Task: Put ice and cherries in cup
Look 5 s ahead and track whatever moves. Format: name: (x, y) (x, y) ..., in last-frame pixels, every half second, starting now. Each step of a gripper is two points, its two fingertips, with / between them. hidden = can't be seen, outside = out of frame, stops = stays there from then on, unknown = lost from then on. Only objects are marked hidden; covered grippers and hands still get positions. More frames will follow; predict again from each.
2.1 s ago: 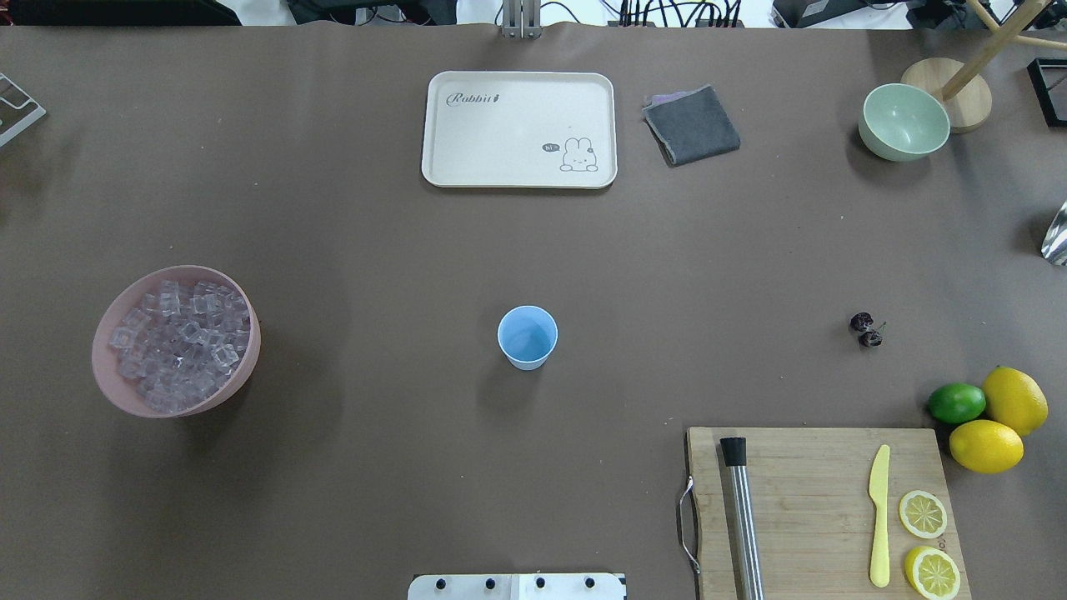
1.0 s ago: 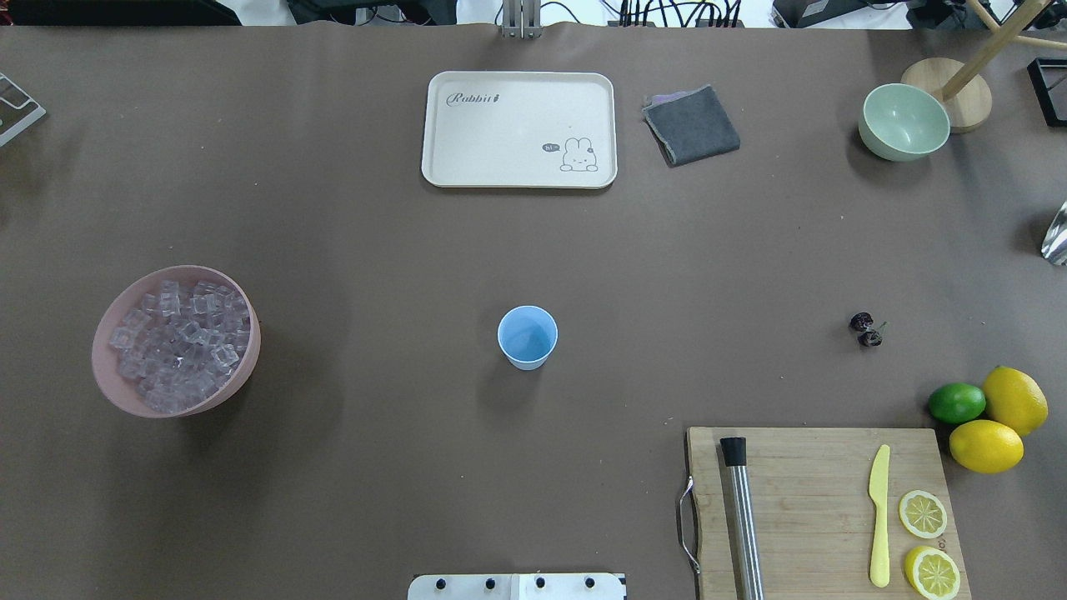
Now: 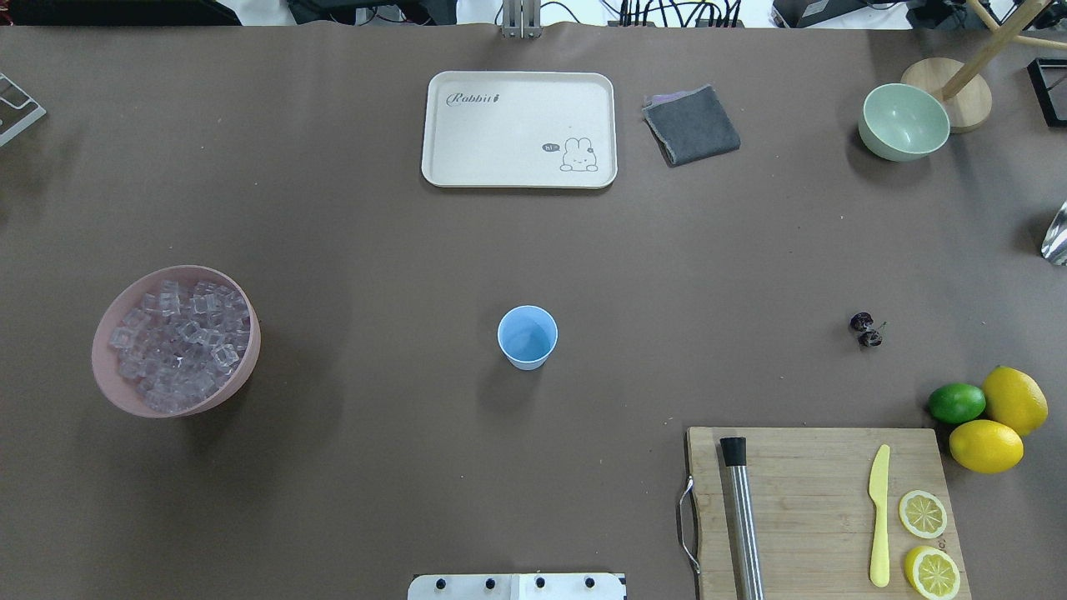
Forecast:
robot's left gripper: outside outside outside outside outside (46, 238)/(110, 238) (85, 270)/(153, 263) (106, 296)/(173, 288) (127, 302)/(188, 295) (131, 305)/(184, 299) (141, 306)/(179, 302)

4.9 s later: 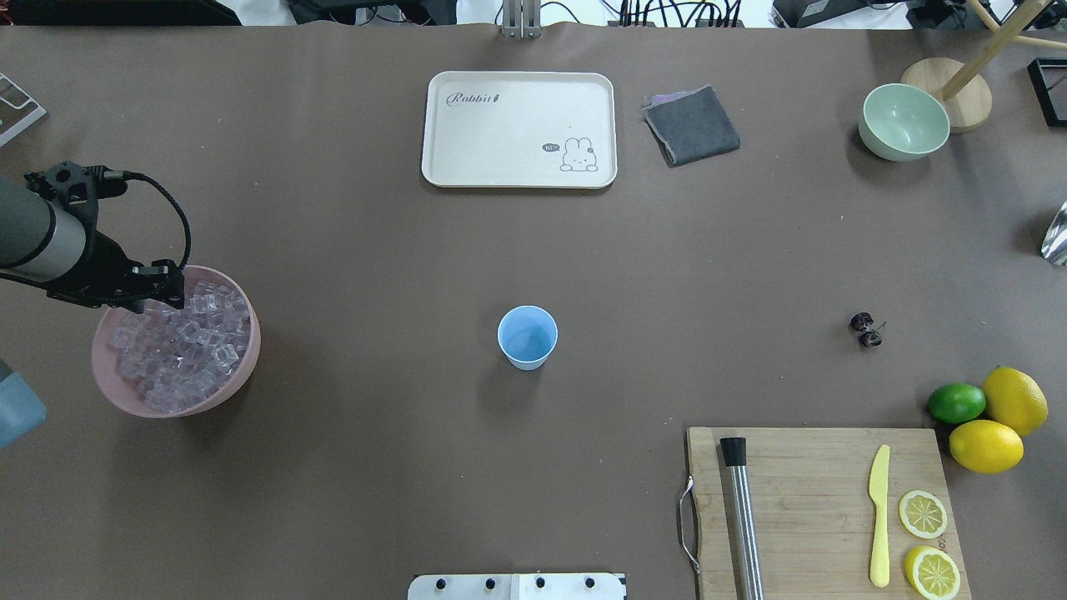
clear ice cube: (168, 302) (168, 302) (168, 303) (169, 304) (187, 289) (257, 265) (399, 289) (509, 311) (516, 327) (523, 344) (525, 348)
robot's left gripper: (139, 305)/(181, 301) (145, 309)/(180, 306) (148, 314)/(182, 311) (151, 314)/(179, 311) (160, 302)/(176, 300) (265, 262)/(281, 259) (420, 282)/(437, 278) (504, 313)/(520, 308) (493, 317)/(543, 303) (384, 298)/(449, 288) (232, 272)/(293, 281)
robot's right gripper: outside outside outside outside outside outside outside stops

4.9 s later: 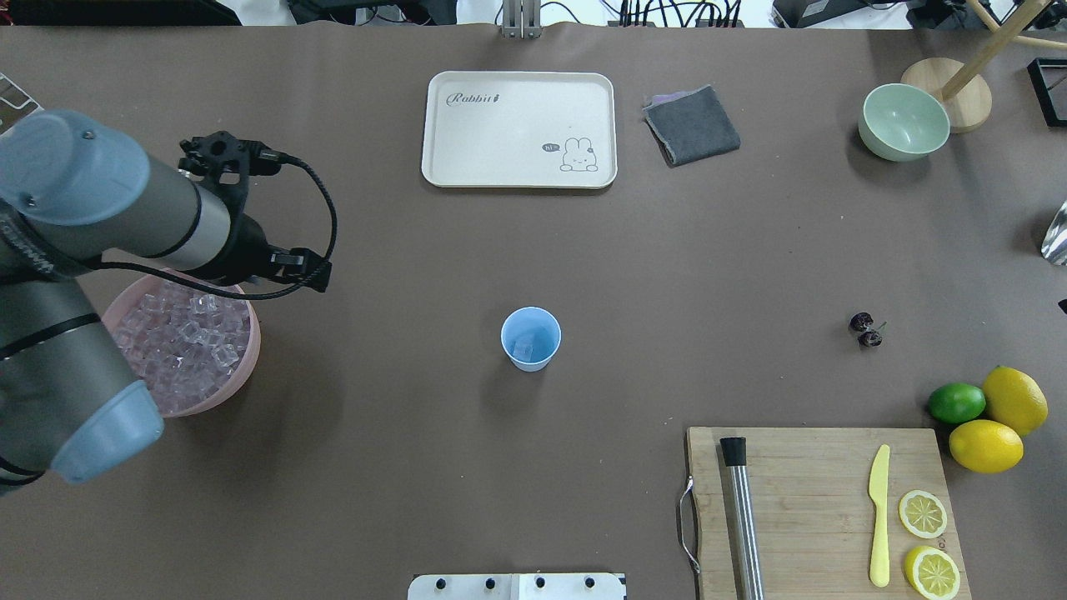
clear ice cube: (205, 303) (205, 303) (205, 303) (205, 303) (205, 303) (205, 303) (205, 303) (205, 303) (248, 294) (401, 283) (495, 323)
robot's left gripper: (258, 276)/(319, 283) (170, 268)/(228, 284) (164, 273)/(221, 289) (164, 281)/(221, 296) (166, 284)/(222, 299) (167, 291)/(221, 305) (177, 297)/(213, 307) (190, 299)/(209, 303) (238, 286)/(257, 288) (390, 282)/(411, 280) (493, 309)/(512, 307)
robot's right gripper: outside (1065, 309)/outside (1065, 309)/outside outside outside (1065, 311)/outside (1064, 309)/outside (1064, 310)/outside (1052, 298)/outside (1004, 278)/(1050, 257) (994, 279)/(1040, 258)

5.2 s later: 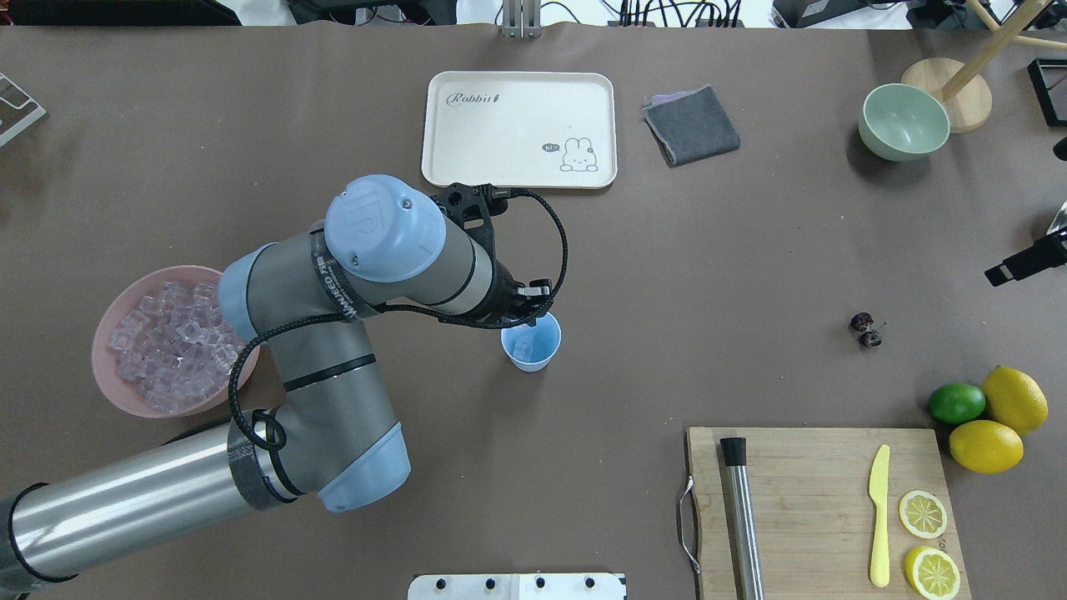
robot's left gripper: (508, 319)/(528, 316) (495, 319)/(547, 312) (378, 297)/(440, 294) (179, 326)/(237, 327) (151, 352)/(205, 340) (186, 350)/(237, 332) (187, 352)/(234, 334) (204, 348)/(228, 339) (215, 345)/(216, 345) (209, 347)/(222, 342) (188, 354)/(225, 339)
robot's right gripper: (994, 279)/(1040, 258) (995, 281)/(1041, 260) (994, 284)/(1040, 262) (997, 290)/(1042, 267) (995, 295)/(1040, 273) (996, 297)/(1041, 275) (998, 300)/(1043, 277) stops

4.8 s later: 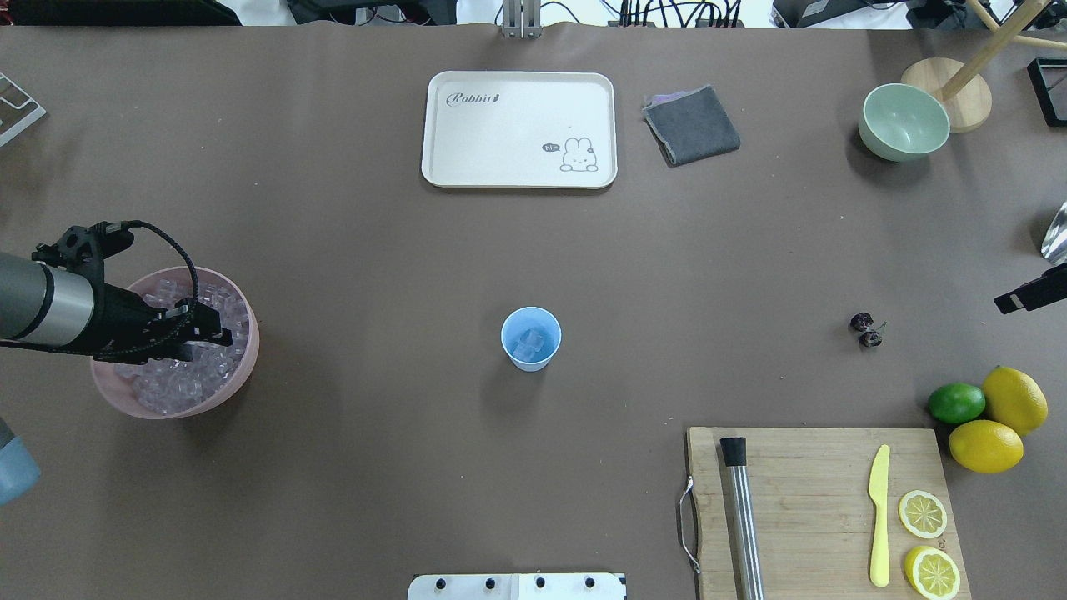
robot's left gripper: (194, 351)/(227, 339) (187, 354)/(225, 339) (191, 353)/(227, 339) (192, 353)/(227, 340) (201, 350)/(217, 344) (206, 344)/(206, 344) (196, 336)/(210, 330) (176, 331)/(215, 317) (180, 332)/(218, 320) (186, 333)/(222, 322) (194, 332)/(218, 324)

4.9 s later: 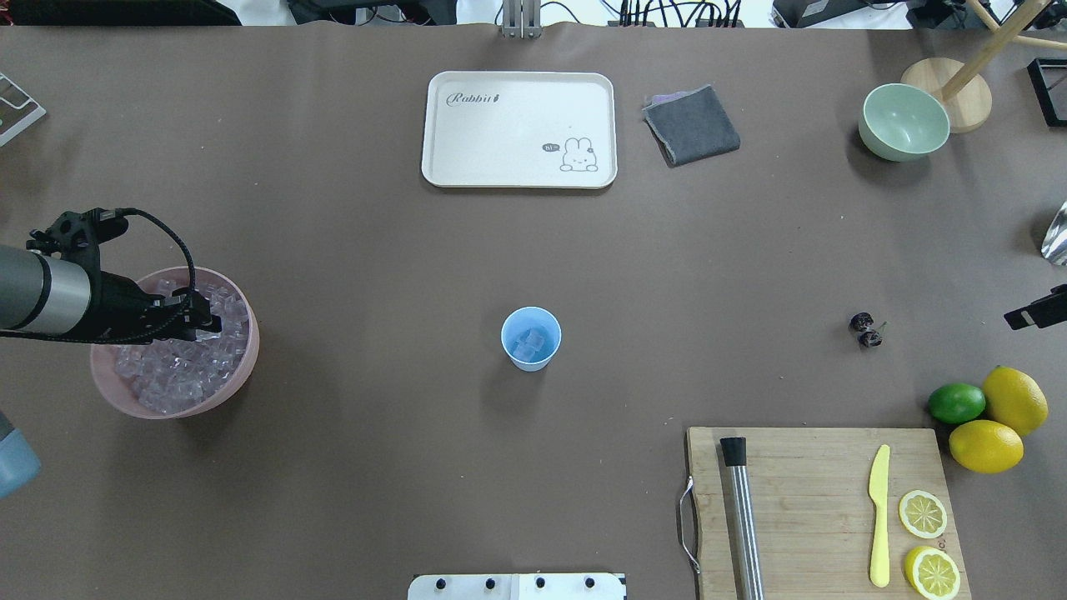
clear ice cube: (207, 333) (207, 330) (234, 304) (331, 274) (474, 281) (533, 309) (532, 346) stops
robot's left gripper: (193, 332)/(219, 323) (198, 329)/(214, 324) (202, 309)/(218, 303) (317, 264)/(335, 257) (473, 282)/(492, 277) (523, 308)/(543, 304) (499, 316)/(553, 302) (464, 312)/(529, 295) (454, 302)/(520, 284) stops
robot's right gripper: (1013, 321)/(1056, 298) (1013, 322)/(1057, 299) (1009, 317)/(1053, 294) (991, 296)/(1036, 272) (975, 290)/(1022, 269) (951, 298)/(995, 278) (949, 304)/(991, 283) (911, 304)/(953, 281) (878, 317)/(906, 300) (882, 330)/(900, 319) (887, 333)/(887, 333)

